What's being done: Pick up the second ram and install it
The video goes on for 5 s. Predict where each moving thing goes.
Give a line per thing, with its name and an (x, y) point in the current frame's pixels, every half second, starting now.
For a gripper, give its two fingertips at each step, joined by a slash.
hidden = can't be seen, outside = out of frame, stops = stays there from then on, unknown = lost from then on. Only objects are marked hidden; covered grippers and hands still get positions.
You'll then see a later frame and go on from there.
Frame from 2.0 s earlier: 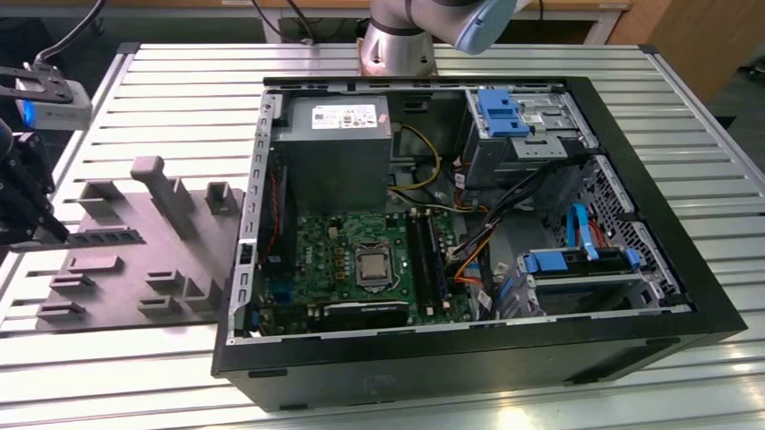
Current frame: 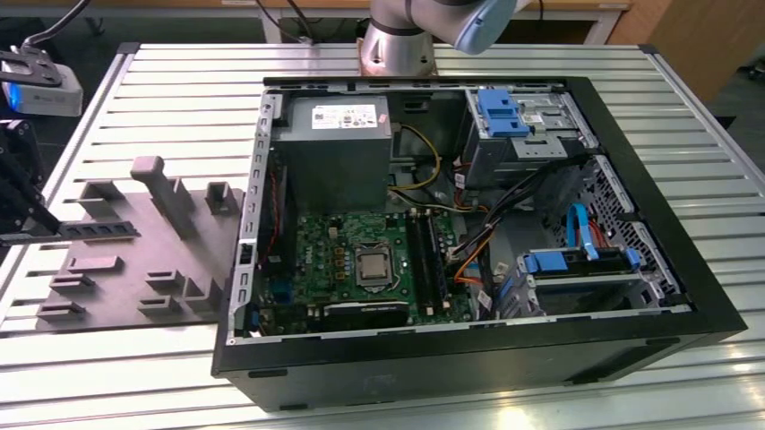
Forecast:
RAM stick: (68, 234) (67, 232) (64, 230) (62, 227) (60, 225) (57, 223) (54, 220) (52, 218) (50, 216) (47, 214) (45, 211)
gripper: (50, 239)/(49, 241) (48, 237)/(47, 239) (46, 235)/(45, 237) (43, 232)/(42, 234) (40, 230)/(40, 232) (38, 228)/(37, 230) (35, 226)/(34, 228) (32, 223)/(31, 225) (29, 221)/(28, 223) (27, 219)/(26, 221) (24, 217)/(23, 219)

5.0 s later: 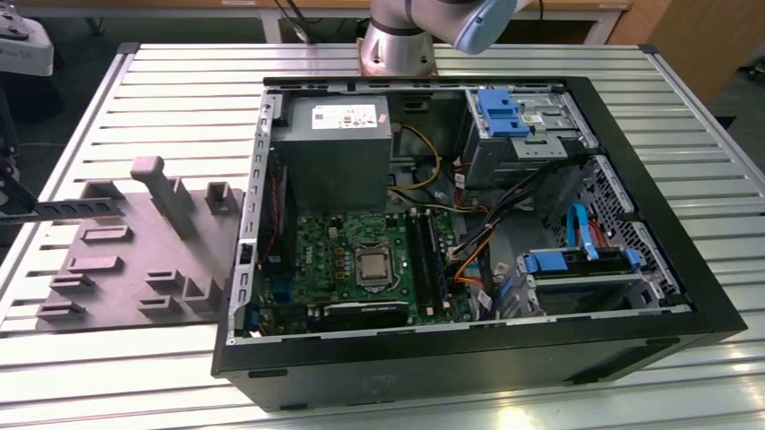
RAM stick: (45, 211) (43, 209) (41, 207) (39, 205) (37, 202) (35, 200) (32, 198) (30, 196) (28, 194) stops
gripper: (24, 217)/(23, 219) (21, 215)/(20, 217) (19, 213)/(18, 215) (16, 211)/(15, 213) (14, 209)/(13, 211) (11, 206)/(10, 209) (9, 205)/(8, 207) (6, 203)/(5, 205) (4, 201)/(3, 203) stops

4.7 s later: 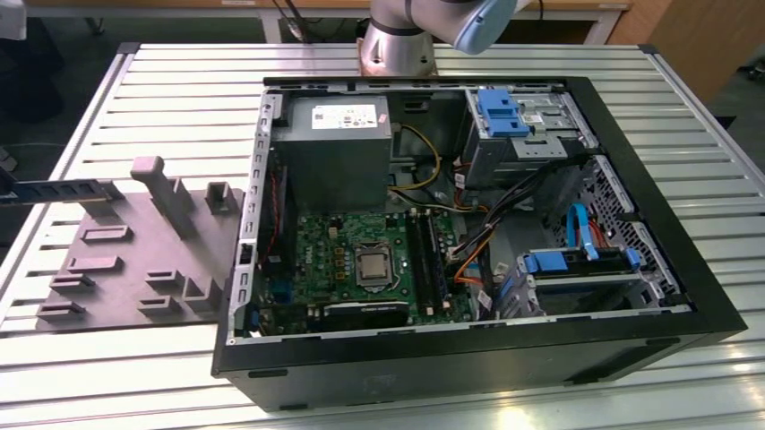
RAM stick: (25, 192) (23, 191) (21, 189) (19, 187) (17, 185) (15, 183) (12, 181) (11, 178) (9, 176) stops
gripper: (1, 199)/(0, 201) outside outside outside outside outside outside outside outside stops

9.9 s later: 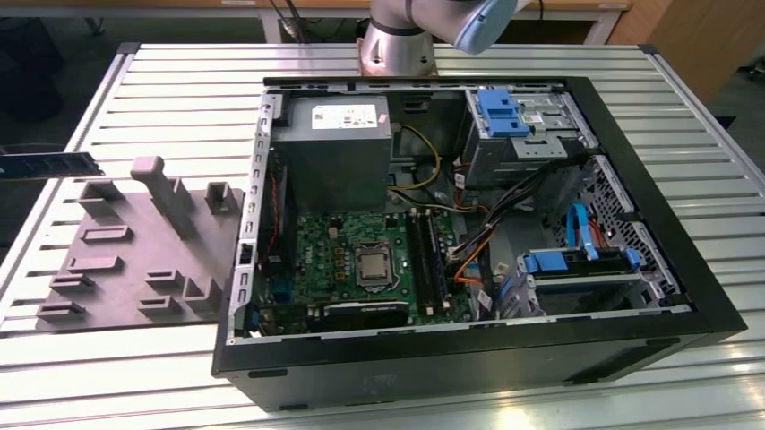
RAM stick: (13, 167) (16, 167) (20, 167) (23, 167) (27, 167) (30, 167) (33, 167) (37, 167) (40, 167) (44, 167) (49, 166)
gripper: outside outside outside outside (1, 173)/outside (5, 173)/(4, 175) (9, 172)/(7, 175) (12, 172)/(11, 174) (16, 172)/(15, 174) (20, 172)/(19, 174) (24, 172)/(23, 174)

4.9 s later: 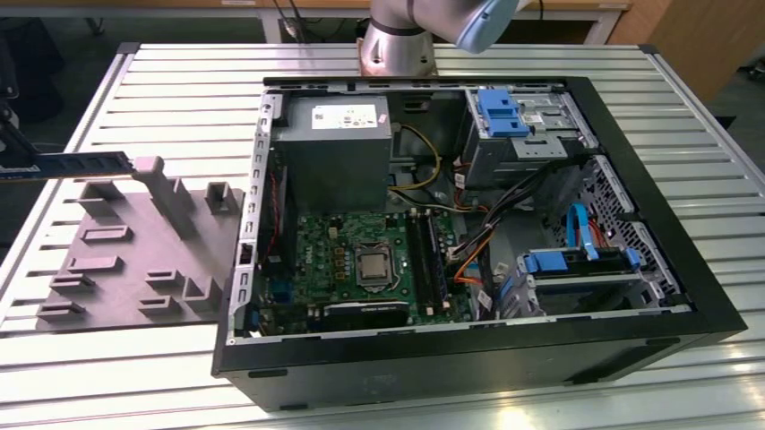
RAM stick: (48, 166) (52, 166) (56, 166) (60, 166) (64, 166) (68, 166) (71, 166) (75, 166) (79, 166) (83, 166) (87, 166)
gripper: (23, 172)/(22, 174) (27, 172)/(26, 174) (32, 172)/(31, 174) (36, 171)/(35, 173) (41, 171)/(40, 173) (45, 171)/(44, 173) (50, 171)/(49, 173) (54, 171)/(53, 173) (58, 170)/(57, 173) (62, 170)/(61, 172) (66, 170)/(65, 172)

